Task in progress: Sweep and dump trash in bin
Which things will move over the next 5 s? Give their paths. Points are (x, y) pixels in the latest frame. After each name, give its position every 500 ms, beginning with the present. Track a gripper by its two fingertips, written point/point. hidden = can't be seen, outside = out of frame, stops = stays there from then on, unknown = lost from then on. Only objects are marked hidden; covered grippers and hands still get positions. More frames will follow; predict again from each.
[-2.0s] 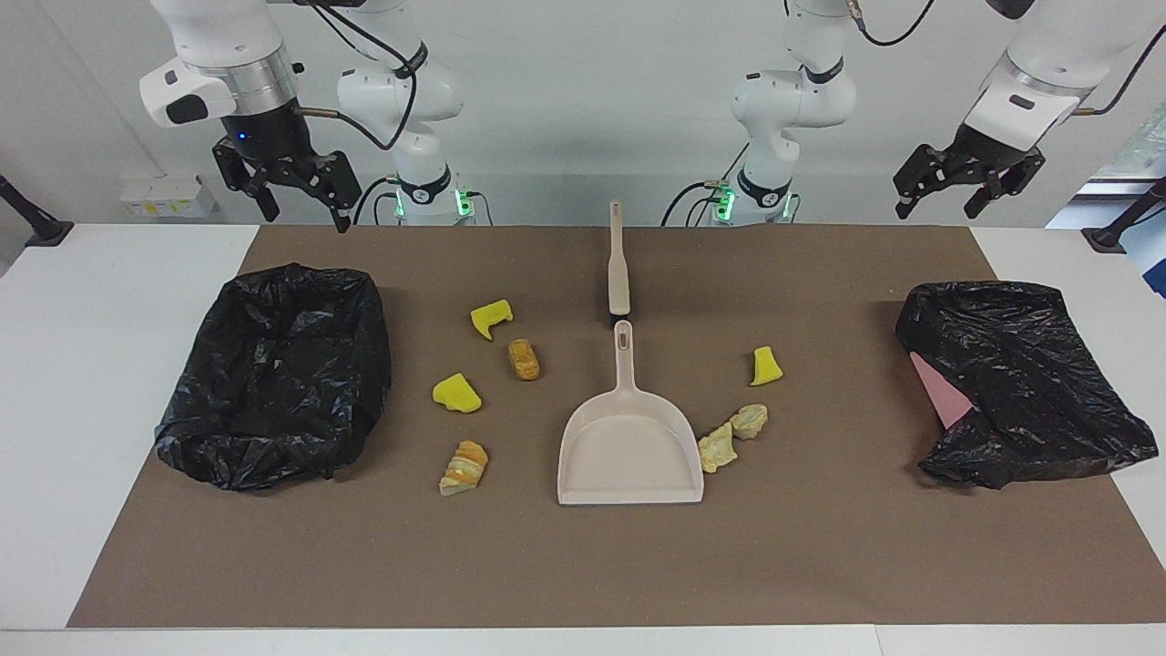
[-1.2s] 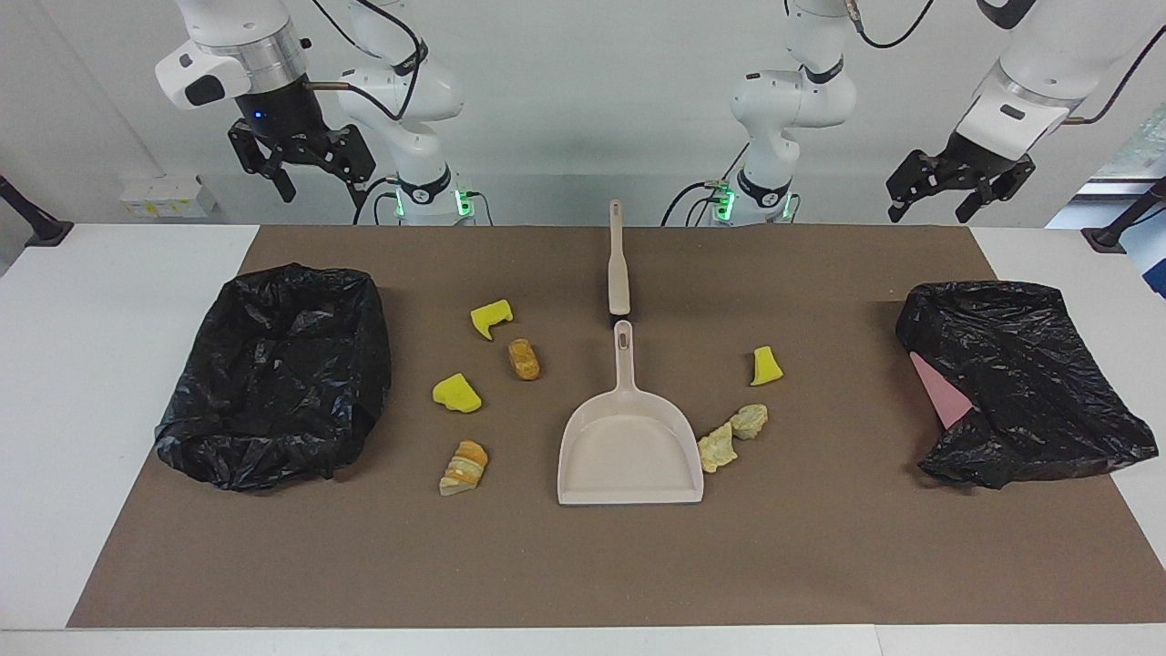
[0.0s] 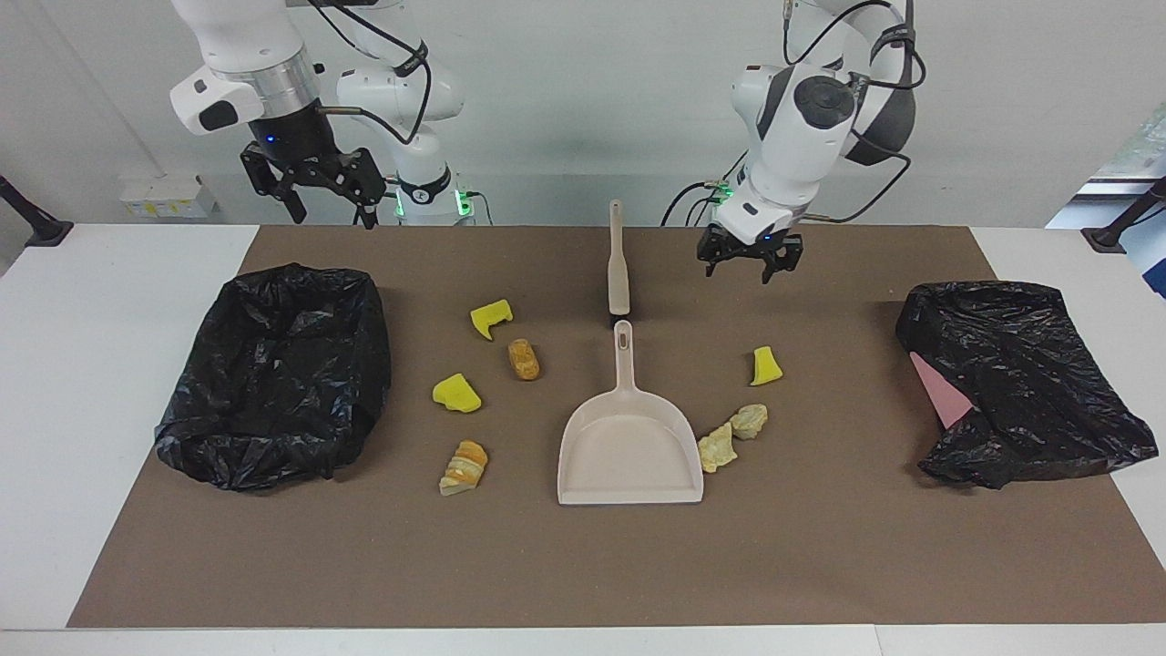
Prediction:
beige hand brush: (618, 268) (618, 268) (618, 268) (618, 268) hidden (699, 294) (765, 312) (811, 335) (814, 353) (794, 352) (792, 378)
robot's left gripper: (683, 269)/(733, 275) (617, 254)/(662, 259) (593, 236)/(634, 241) (604, 240)/(622, 242) (628, 247)/(639, 248) (687, 258)/(699, 258) (740, 271)/(753, 270) (788, 299)/(801, 298) (786, 319)/(798, 316) (758, 320)/(768, 315) (755, 349)/(766, 344)
robot's right gripper: (324, 229)/(389, 234) (390, 275)/(454, 280) (503, 346)/(563, 352) (574, 368)/(630, 371) (601, 371)/(653, 372) (607, 371)/(648, 372) (614, 373)/(638, 373) (616, 372)/(633, 372) (603, 374)/(620, 371) (561, 399)/(575, 390) (538, 410)/(546, 397)

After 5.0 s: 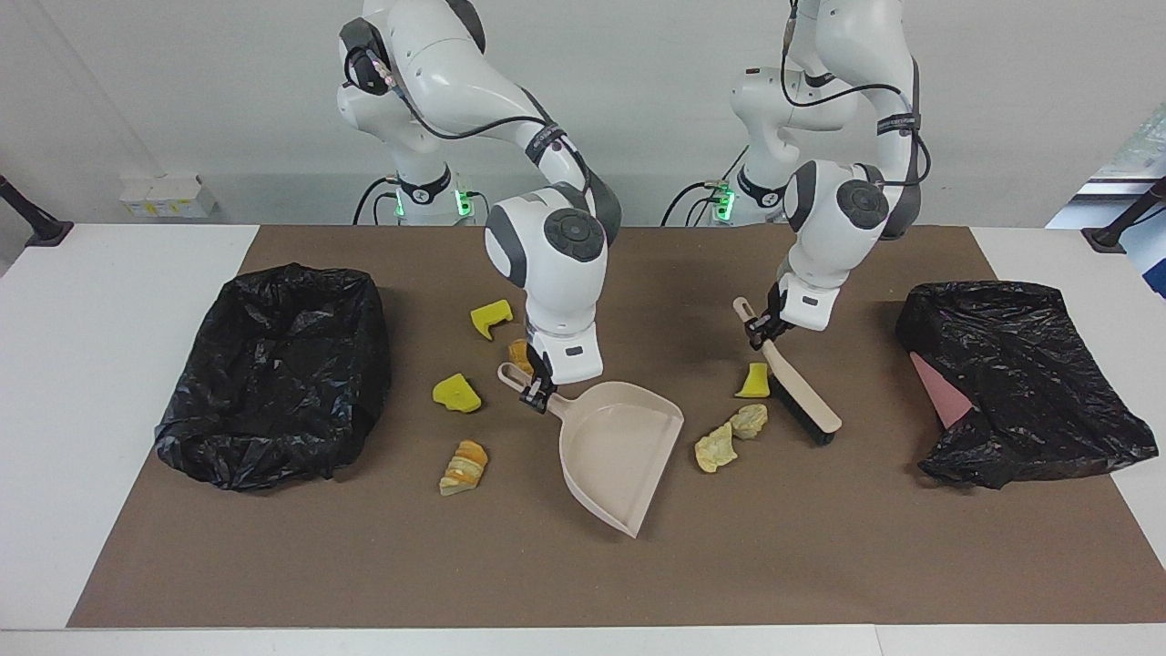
beige dustpan: (610, 446) (600, 429) (601, 418) (603, 416) (603, 415) (603, 415) (599, 417) (562, 422) (478, 398) (376, 352) (312, 327)
beige hand brush: (793, 377) (787, 388) (780, 385) (751, 390) (673, 378) (684, 375) (718, 371) (750, 368) (729, 350) (683, 314) (662, 297)
yellow sponge wedge: (754, 381) (749, 386) (742, 386) (718, 385) (635, 375) (623, 374) (618, 375) (591, 380) (523, 355) (434, 315) (373, 295)
small pale bread piece: (749, 421) (749, 421) (749, 421) (720, 418) (650, 406) (639, 406) (632, 408) (603, 415) (525, 393) (428, 354) (360, 332)
croissant piece: (716, 448) (716, 448) (716, 448) (709, 445) (663, 450) (650, 446) (641, 445) (607, 454) (520, 436) (408, 394) (335, 370)
robot's left gripper: (755, 347)/(766, 342) (757, 353)/(768, 350) (754, 346)/(767, 344) (737, 347)/(751, 348) (666, 334)/(679, 337) (661, 332)/(674, 335) (708, 332)/(721, 333) (725, 327)/(737, 324) (700, 313)/(712, 310) (657, 274)/(669, 271) (635, 256)/(646, 254)
robot's right gripper: (538, 410)/(547, 397) (530, 415)/(533, 400) (532, 418)/(531, 402) (535, 418)/(533, 403) (535, 418)/(533, 403) (535, 419)/(533, 403) (532, 420)/(531, 405) (490, 419)/(491, 403) (394, 381)/(401, 365) (288, 320)/(299, 305) (213, 286)/(226, 272)

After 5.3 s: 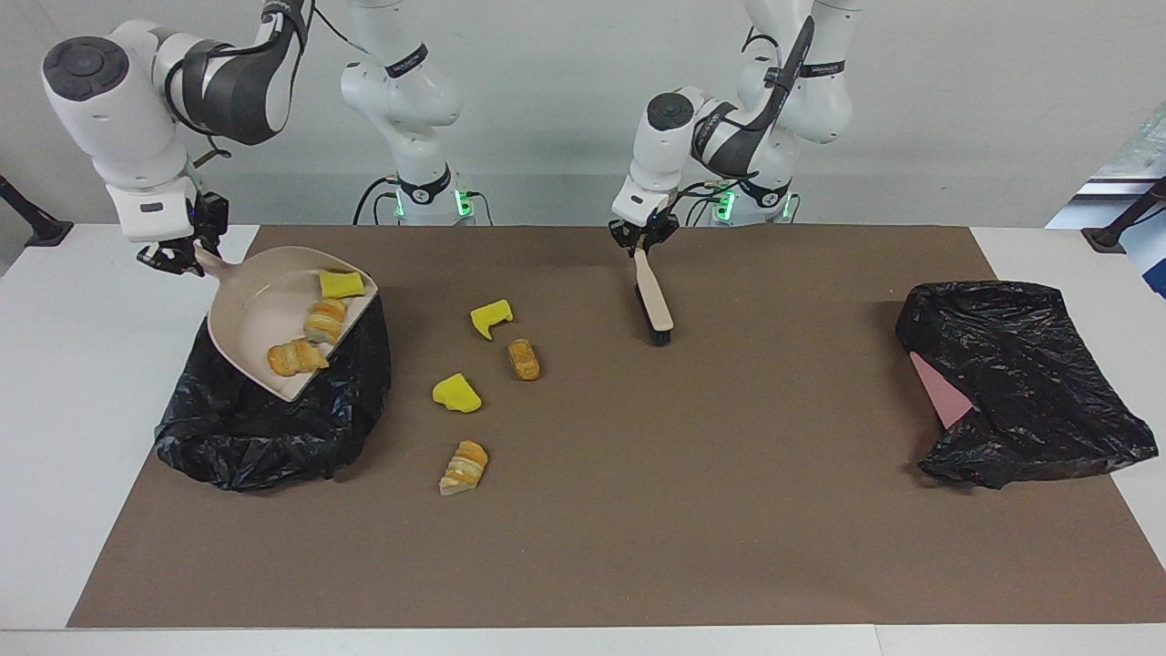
beige dustpan: (279, 313) (250, 306) (243, 315) (230, 315) (276, 337) (403, 395) (524, 434) (613, 442) (659, 440) stops
yellow sponge wedge: (341, 284) (318, 284) (324, 305) (328, 313) hidden (328, 326) stops
croissant piece: (297, 357) (274, 354) (317, 364) (319, 364) hidden (319, 364) stops
robot's left gripper: (630, 255)/(641, 254) (644, 275)/(684, 267) (700, 313)/(746, 307) (771, 335)/(823, 332) (847, 318)/(903, 317) (894, 290)/(952, 290) (895, 262)/(955, 264) stops
robot's right gripper: (199, 272)/(213, 259) (165, 262)/(179, 248) (159, 268)/(174, 254) (140, 257)/(155, 243) (192, 264)/(211, 253) (338, 312)/(359, 306) (494, 355)/(515, 354) (597, 366)/(616, 365) (645, 371)/(662, 371) stops

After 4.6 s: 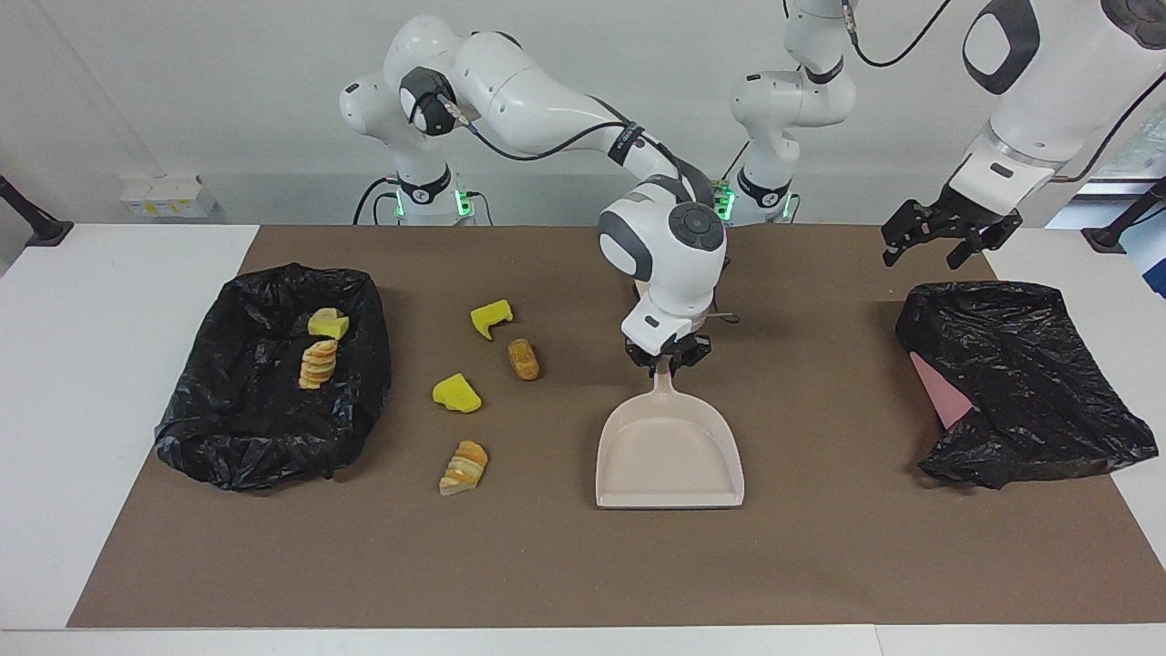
beige dustpan: (669, 441) (667, 441) (667, 441) (667, 441) (667, 441) (667, 441) (667, 441) (696, 458) (746, 460) (749, 448) (711, 413)
beige hand brush: (647, 284) (647, 284) (647, 284) (647, 284) (647, 284) (647, 284) (645, 284) (641, 280) (580, 273) (502, 277) (452, 283)
robot's left gripper: (891, 261)/(951, 263) (890, 265)/(949, 267) (862, 298)/(922, 302) (780, 344)/(837, 349) (676, 362)/(728, 364) (643, 356)/(692, 360) (639, 361)/(675, 364) (673, 378)/(690, 379) (733, 375)/(751, 377) (790, 369)/(807, 378) (781, 356)/(793, 370)
robot's right gripper: (652, 375)/(669, 375) (646, 377)/(671, 377) (635, 318)/(682, 317) (619, 256)/(666, 251) (615, 254)/(657, 246) (615, 249)/(653, 241) (620, 248)/(644, 243) (627, 247)/(639, 245) (578, 234)/(590, 234) (512, 227)/(525, 231) (468, 240)/(479, 247)

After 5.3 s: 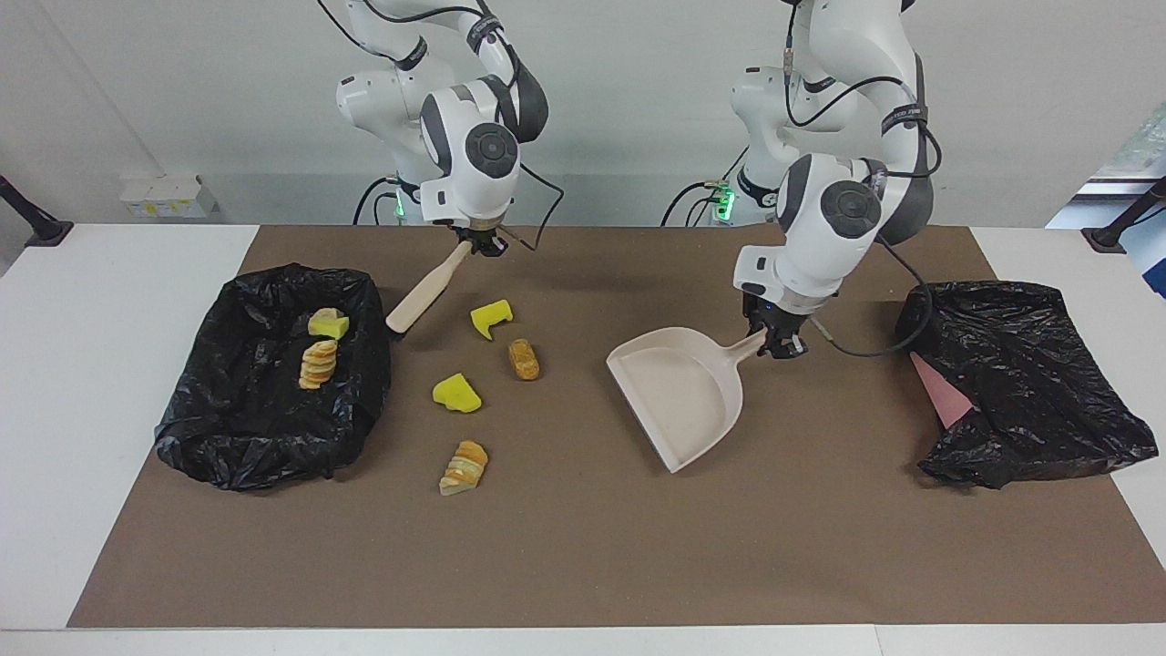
beige dustpan: (687, 388) (641, 360) (638, 357) (640, 361) (648, 370) stops
beige hand brush: (432, 284) (476, 290) (489, 305) (514, 345) (577, 330) (587, 326) (520, 355) (437, 389) (428, 414) (485, 398) (561, 362)
hook-shaped yellow sponge piece: (490, 317) (490, 317) (502, 322) (533, 360) (606, 349) (631, 352) stops
small brown bread roll: (523, 359) (523, 359) (523, 359) (553, 394) (582, 398) (580, 410) (574, 414) (577, 412) (578, 412) (587, 409) (625, 399)
yellow sponge chunk: (455, 392) (455, 392) (455, 392) (458, 417) (465, 415) (465, 415) (465, 415) (465, 415) (465, 415) (508, 396) (585, 364)
striped croissant piece: (463, 468) (463, 468) (463, 468) (463, 468) (463, 468) (463, 468) (463, 468) (463, 468) (463, 468) (514, 449) (594, 410)
robot's left gripper: (754, 340)/(764, 353) (710, 322)/(717, 336) (705, 323)/(711, 336) (707, 326)/(713, 339) (713, 333)/(719, 346) (718, 339)/(725, 352) (718, 339)/(725, 352) (717, 340)/(725, 352) (712, 332)/(721, 344) stops
robot's right gripper: (463, 242)/(474, 250) (508, 253)/(517, 262) (522, 271)/(531, 279) (537, 305)/(548, 311) (592, 277)/(605, 280) (589, 279)/(602, 280) (513, 295)/(527, 297) (429, 330)/(444, 331) (412, 358)/(427, 358) (468, 347)/(482, 346) (547, 309)/(559, 306)

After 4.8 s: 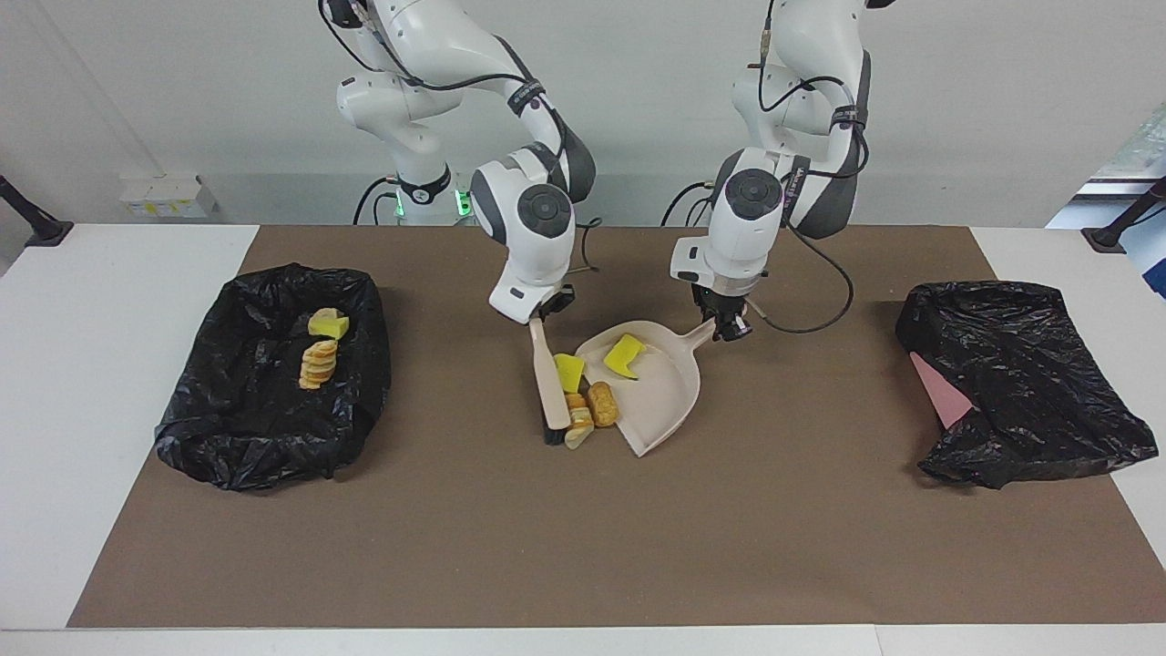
beige dustpan: (649, 379) (649, 379) (666, 382) (715, 385) (773, 378) (865, 352) (971, 320) (1041, 324) (1065, 340) (1095, 324) (1110, 308)
beige hand brush: (547, 374) (589, 341) (592, 339) (590, 339) (591, 333) (607, 298) (627, 252) (620, 253) stops
hook-shaped yellow sponge piece: (623, 355) (648, 357) (668, 361) (717, 363) (775, 356) (864, 331) (969, 301) (1039, 302) (1054, 320) (1019, 343) (1035, 351)
small brown bread roll: (603, 403) (665, 392) (679, 399) (729, 405) (789, 401) (880, 374) (988, 341) (1055, 344) (1053, 365) (1009, 382) (1004, 383)
yellow sponge chunk: (568, 372) (616, 350) (634, 352) (679, 352) (732, 343) (819, 314) (923, 283) (990, 290) (1007, 311) (989, 323) (989, 326)
striped croissant piece: (578, 421) (626, 391) (642, 393) (688, 397) (745, 390) (834, 361) (940, 325) (1003, 332) (1011, 354) (972, 366) (969, 366)
robot's left gripper: (707, 326)/(717, 338) (707, 329)/(716, 341) (727, 343)/(735, 356) (781, 349)/(790, 363) (848, 336)/(859, 351) (944, 316)/(955, 332) (1054, 282)/(1066, 298) (1140, 278)/(1153, 293) outside outside outside
robot's right gripper: (527, 322)/(540, 319) (565, 295)/(578, 292) (567, 291)/(580, 289) (564, 289)/(577, 286) (568, 292)/(582, 290) (596, 250)/(609, 250) (616, 214)/(628, 213) (611, 213)/(623, 213) (610, 220)/(621, 220) (602, 219)/(630, 218) (583, 245)/(628, 248)

